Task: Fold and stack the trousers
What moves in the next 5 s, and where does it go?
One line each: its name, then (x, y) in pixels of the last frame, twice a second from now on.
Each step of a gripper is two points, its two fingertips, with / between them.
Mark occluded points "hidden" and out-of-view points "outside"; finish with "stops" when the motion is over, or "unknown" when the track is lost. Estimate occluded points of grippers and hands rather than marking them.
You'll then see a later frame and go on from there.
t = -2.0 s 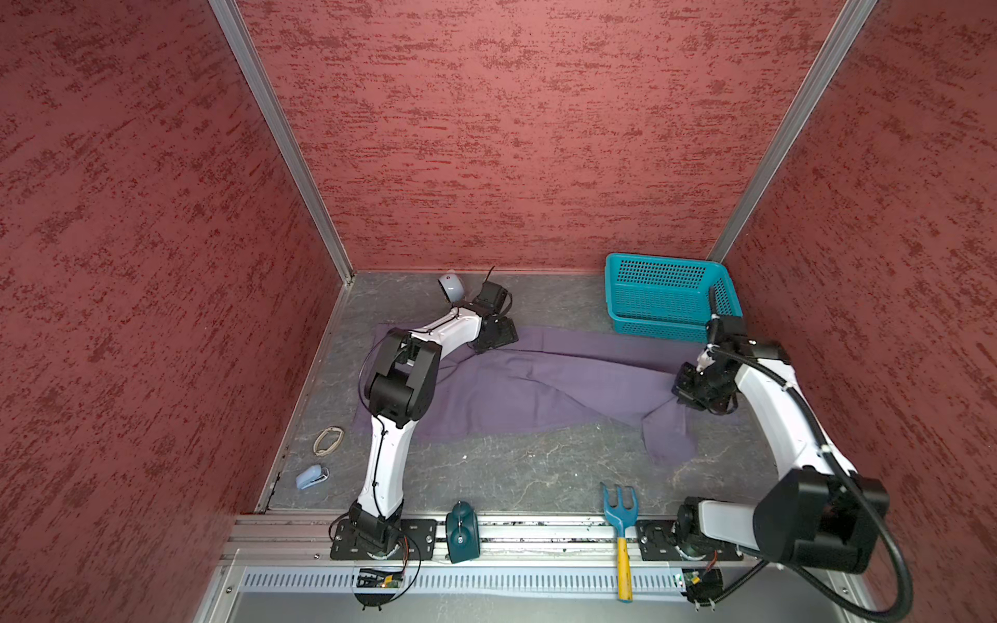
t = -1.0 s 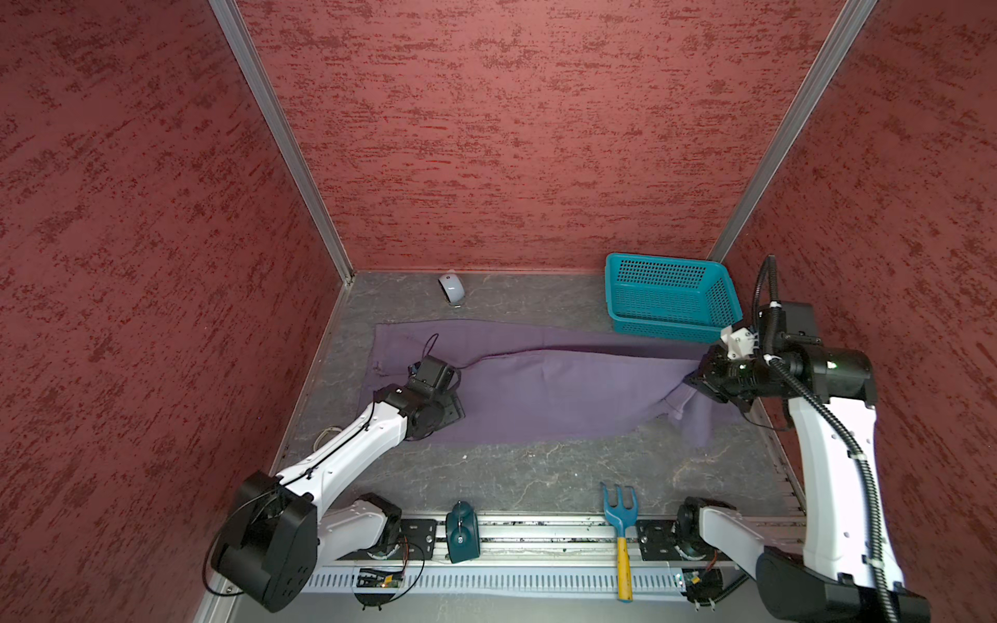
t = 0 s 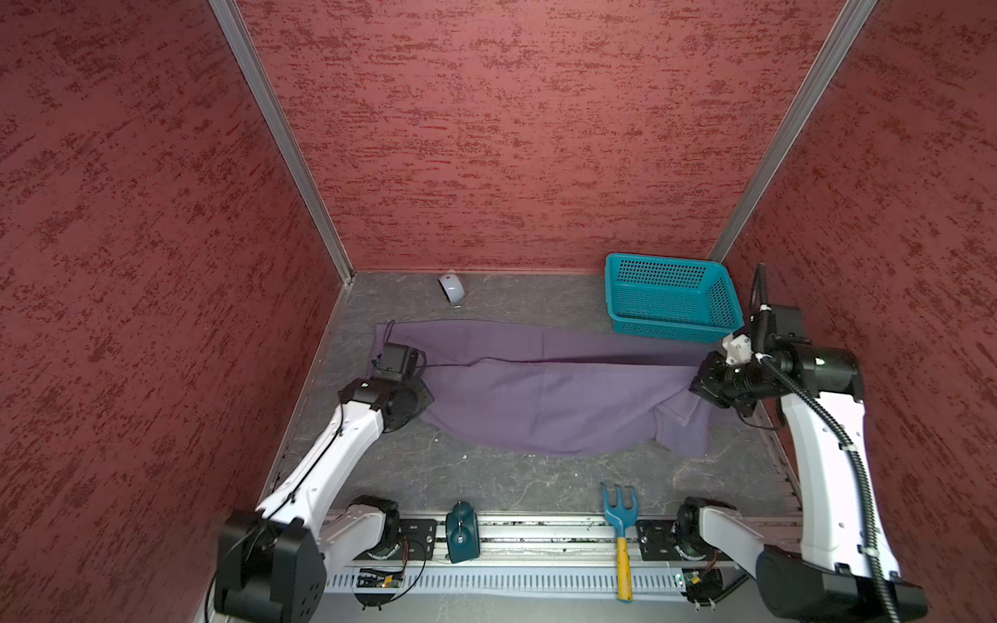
purple trousers: (547, 388) (547, 397) (543, 402) stops
robot's left gripper: (418, 405)/(418, 404) (402, 421)/(403, 421) (399, 420)/(424, 400) (459, 360)/(479, 349) (467, 363)/(487, 353) (463, 370)/(483, 359) (446, 379)/(466, 366) (451, 379)/(471, 366) (459, 384)/(479, 372) (464, 372)/(482, 362) (445, 380)/(458, 369)
robot's right gripper: (693, 389)/(693, 389) (690, 430)/(691, 430) (686, 400)/(710, 413) (657, 455)/(674, 467) (648, 434)/(663, 446) (691, 415)/(691, 415) (752, 424)/(769, 449) (692, 431)/(699, 436) (668, 446)/(689, 460) (673, 453)/(679, 457) (679, 454)/(690, 459)

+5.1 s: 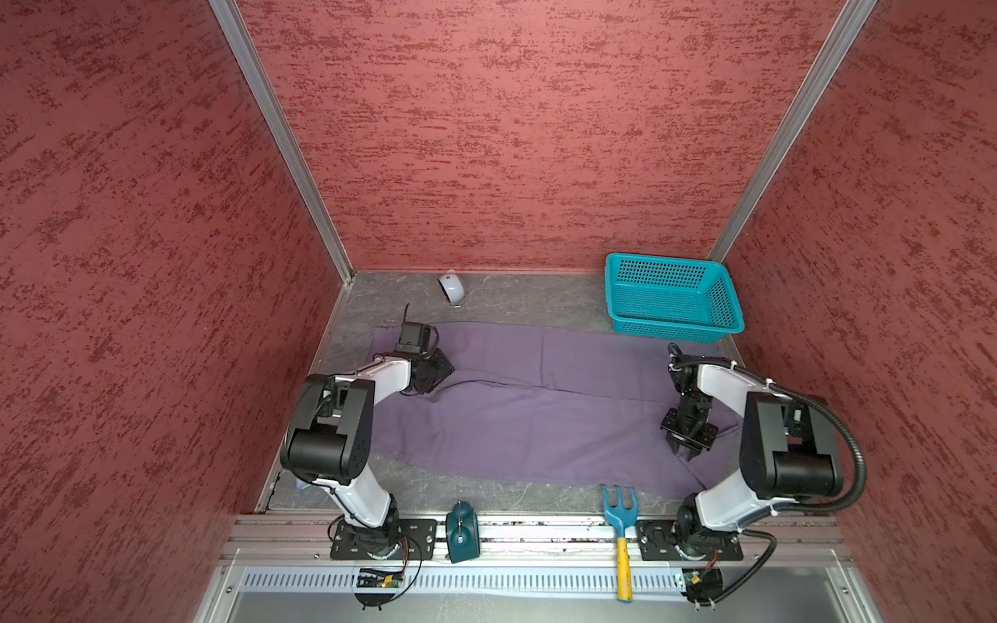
robot's left gripper: (439, 379)/(451, 368) (426, 378)/(428, 376) (418, 380)/(418, 380) (418, 381)/(418, 380) (419, 371)/(425, 365) (380, 410)/(389, 399) (364, 447)/(382, 423) (368, 431)/(370, 427) (372, 392)/(373, 391) (387, 384)/(388, 383) (390, 382)/(391, 381)
robot's right gripper: (678, 455)/(689, 460) (693, 452)/(693, 452) (737, 426)/(738, 426) (729, 422)/(740, 427) (667, 410)/(671, 412) (660, 395)/(666, 399) (665, 388)/(673, 392) (661, 385)/(682, 397) (685, 396)/(714, 425) (734, 430)/(748, 475) (736, 461)/(738, 501)

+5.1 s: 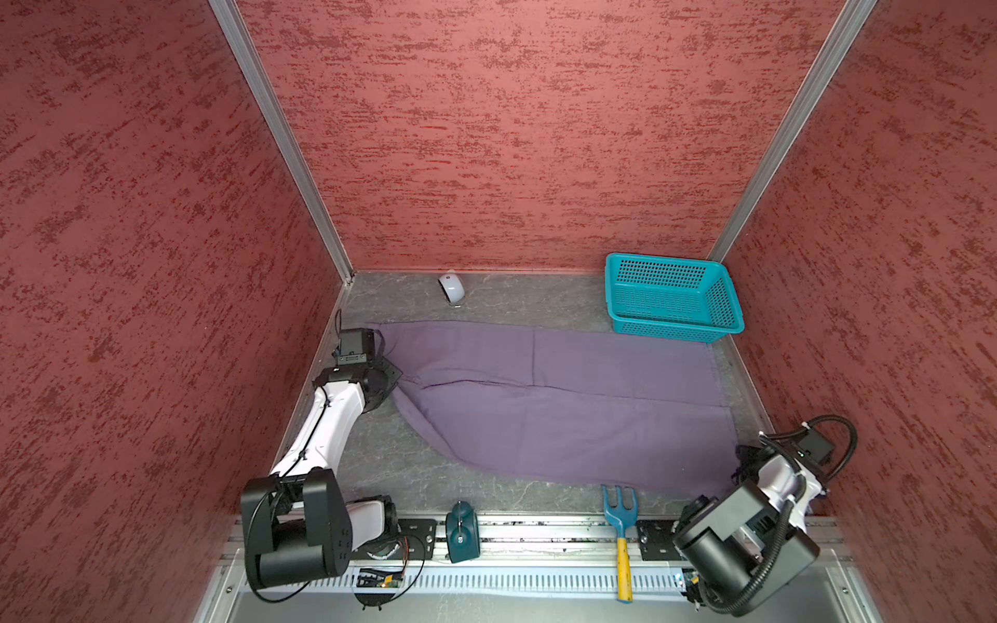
purple trousers: (564, 407) (551, 383) (541, 369) (538, 369) (537, 376) (533, 380) (529, 380) stops
robot's left gripper: (389, 383)/(390, 382) (370, 384)/(371, 382) (344, 361)/(345, 359) (342, 340)/(343, 339) (325, 362)/(326, 360) (336, 367)/(337, 365) (354, 346)/(354, 344) (363, 346)/(364, 345) (359, 330)/(365, 321) (359, 320)/(362, 315) (417, 344)/(417, 344)
robot's right gripper: (739, 462)/(740, 493) (753, 452)/(753, 454) (758, 405)/(759, 406) (759, 363)/(760, 365) (775, 369)/(776, 371) (756, 384)/(757, 386) (735, 377)/(736, 379) (711, 371)/(711, 373) (701, 339)/(707, 356) (705, 333)/(712, 352) (695, 372)/(695, 373)

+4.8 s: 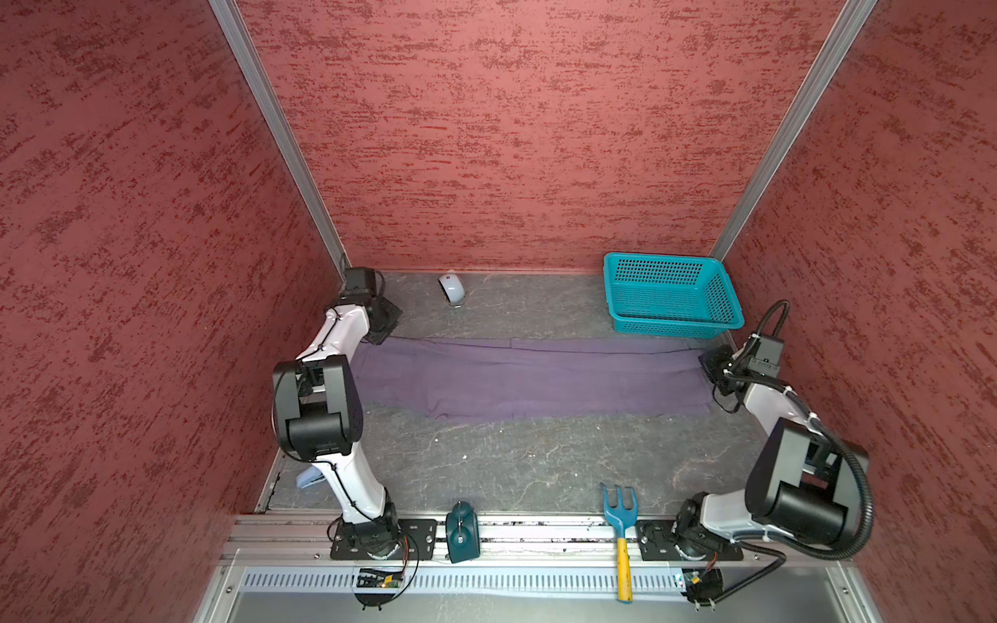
robot's left gripper: (392, 325)/(392, 325) (433, 354)/(433, 354) (439, 340)/(439, 340) (427, 321)/(427, 321) (423, 353)/(423, 353) (413, 378)/(413, 378) (393, 395)/(393, 395) (416, 367)/(417, 367) (460, 364)/(460, 364) (469, 354)/(469, 353) (468, 316)/(469, 315)
robot's right gripper: (705, 360)/(705, 360) (681, 380)/(681, 380) (679, 363)/(679, 363) (687, 392)/(687, 392) (704, 396)/(704, 396) (677, 394)/(677, 394) (697, 422)/(697, 422) (713, 400)/(713, 400) (672, 392)/(673, 393) (672, 375)/(672, 376) (676, 347)/(676, 349)

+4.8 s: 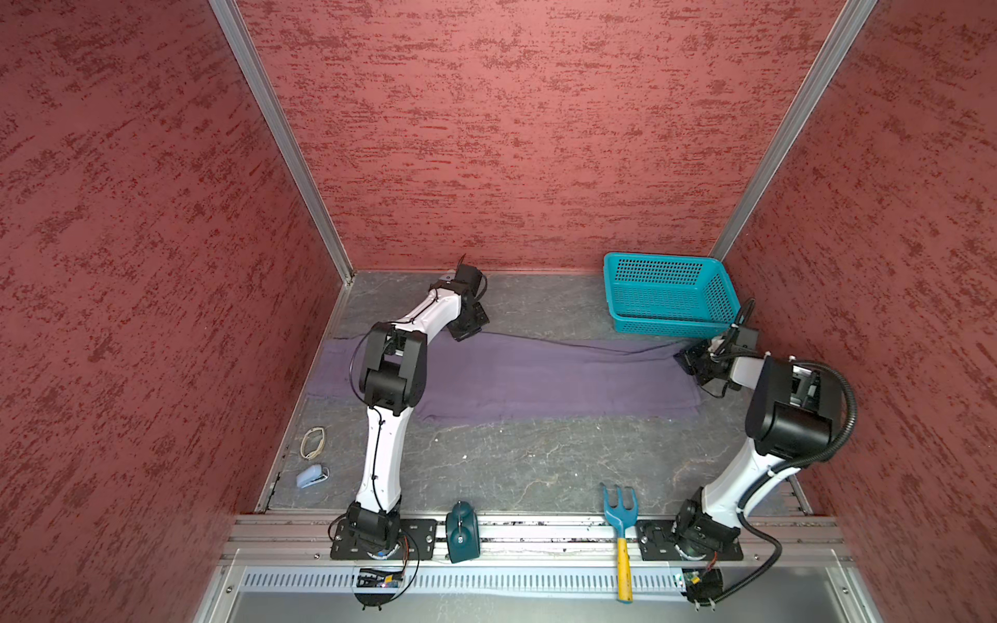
robot's left gripper: (473, 332)/(474, 331) (458, 325)/(459, 325) (470, 371)/(472, 370) (467, 376)/(468, 375) (469, 376)/(471, 375) (468, 375)/(470, 373) (479, 369)/(482, 367) (487, 367)/(490, 366) (507, 371)/(510, 370) (540, 378)/(543, 377) (532, 370)/(535, 369)
robot's right gripper: (675, 355)/(676, 356) (677, 362)/(679, 366) (695, 392)/(703, 401) (696, 400)/(696, 400) (715, 388)/(715, 388) (697, 413)/(709, 430) (691, 407)/(708, 431) (693, 405)/(694, 406) (700, 393)/(701, 394) (720, 379)/(721, 381) (702, 367)/(704, 368)

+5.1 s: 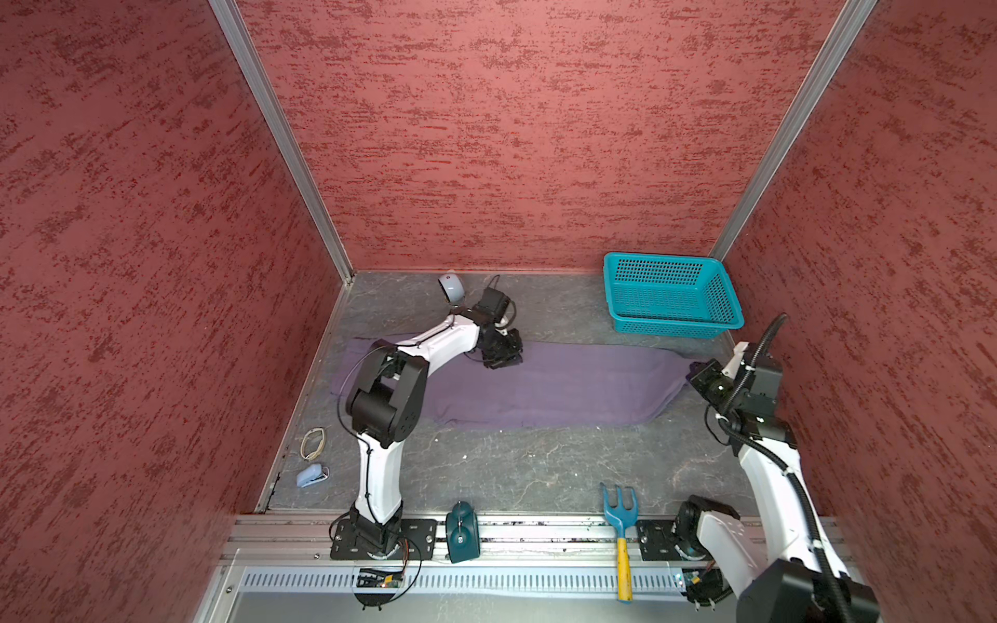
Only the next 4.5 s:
purple trousers: (513, 383) (491, 382) (478, 381) stops
robot's left gripper: (519, 361)/(521, 360) (472, 359)/(475, 357) (468, 375)/(470, 373) (471, 386)/(473, 385) (469, 380)/(477, 376) (508, 354)/(530, 351) (542, 374)/(564, 379) (544, 377)/(564, 388) (540, 379)/(547, 382) (510, 357)/(512, 357)
robot's right gripper: (691, 364)/(692, 366) (600, 349)/(602, 350) (547, 372)/(549, 372) (513, 369)/(515, 368) (505, 390)/(520, 384) (580, 342)/(595, 343) (597, 389)/(597, 389) (586, 390)/(586, 390) stops

